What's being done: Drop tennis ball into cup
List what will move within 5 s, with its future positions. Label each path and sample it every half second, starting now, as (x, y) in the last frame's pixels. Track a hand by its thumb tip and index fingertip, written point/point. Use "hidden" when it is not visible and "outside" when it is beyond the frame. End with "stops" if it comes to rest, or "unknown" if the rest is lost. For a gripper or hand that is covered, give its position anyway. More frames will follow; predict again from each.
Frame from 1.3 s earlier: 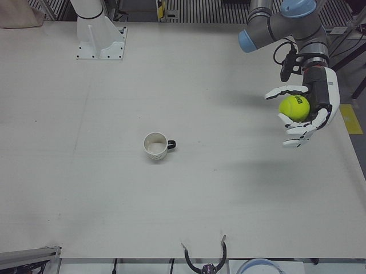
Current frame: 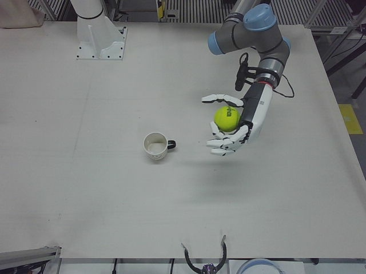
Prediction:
yellow tennis ball: (227, 119) (187, 125) (171, 132) (161, 140) (157, 142) (155, 143) (155, 144) (156, 146) stops
five-fingered robot hand: (202, 100)/(211, 123) (165, 105)/(173, 128) (153, 115)/(158, 134) (144, 125)/(148, 141) (140, 125)/(142, 152) (138, 123)/(136, 164) (164, 122)/(168, 176) (216, 121)/(236, 187) (258, 119)/(293, 195) (268, 112)/(310, 191) (278, 106)/(327, 187)

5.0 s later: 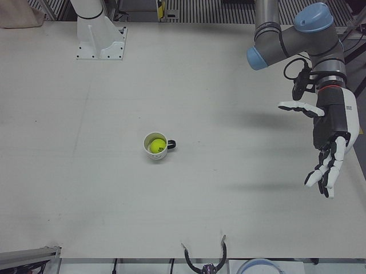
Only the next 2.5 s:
five-fingered robot hand: (278, 106)/(328, 187) (281, 110)/(329, 185) (280, 110)/(326, 184) (274, 106)/(317, 184) (269, 101)/(309, 183) (265, 99)/(305, 183)

